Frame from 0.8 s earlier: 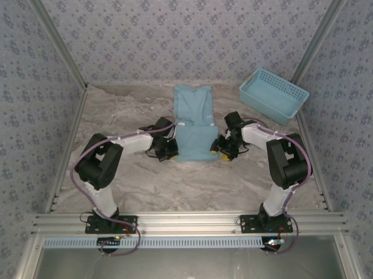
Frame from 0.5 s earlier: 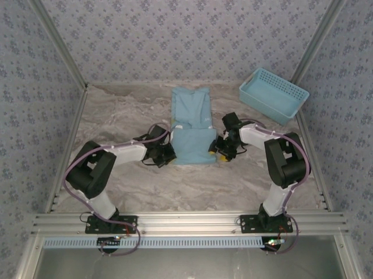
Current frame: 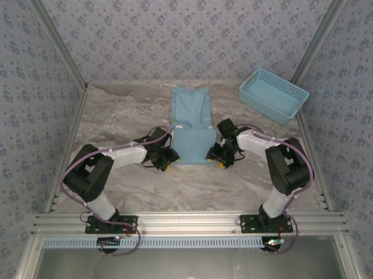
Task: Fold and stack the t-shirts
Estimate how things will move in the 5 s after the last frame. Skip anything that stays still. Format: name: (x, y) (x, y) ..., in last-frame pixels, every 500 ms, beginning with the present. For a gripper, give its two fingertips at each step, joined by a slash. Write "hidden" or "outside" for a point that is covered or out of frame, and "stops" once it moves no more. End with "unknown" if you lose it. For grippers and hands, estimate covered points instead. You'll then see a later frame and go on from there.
light blue printed t-shirt: (193, 127) (193, 127) (190, 139) (190, 153) (187, 157) stops
robot's left gripper: (171, 165)/(177, 160) (178, 161)/(178, 161) (176, 170)/(176, 170) (171, 172)/(171, 172) (161, 147)/(162, 147) (162, 128)/(167, 123) (167, 163)/(171, 158) (184, 165)/(190, 159) (189, 161)/(196, 157) (179, 154)/(186, 149) (200, 160)/(209, 158)
robot's right gripper: (209, 161)/(218, 165) (212, 160)/(213, 160) (213, 166)/(213, 166) (215, 165)/(215, 165) (205, 141)/(206, 142) (207, 120)/(214, 125) (198, 136)/(200, 138) (203, 139)/(205, 141) (206, 141)/(207, 143) (206, 171)/(207, 172) (228, 145)/(233, 151)

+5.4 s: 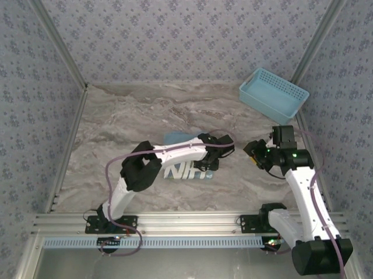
light blue printed t-shirt: (188, 156) (181, 151) (127, 121) (116, 113) (116, 113) (114, 109) (114, 106) (116, 104) stops
robot's left gripper: (200, 165)/(209, 166) (188, 161)/(195, 162) (141, 130)/(148, 130) (127, 109)/(138, 108) (114, 138)/(116, 127) (115, 132)/(114, 126) (105, 120)/(106, 114) (113, 121)/(114, 112) (112, 126)/(120, 109) (92, 154)/(113, 145) (93, 148)/(112, 141)
robot's right gripper: (245, 151)/(251, 158) (245, 156)/(250, 163) (244, 155)/(249, 162) (242, 155)/(247, 162) (218, 131)/(225, 138) (215, 130)/(221, 137) (214, 131)/(221, 137) (213, 129)/(220, 136) (223, 118)/(235, 130) (254, 146)/(275, 153) (255, 140)/(275, 145)

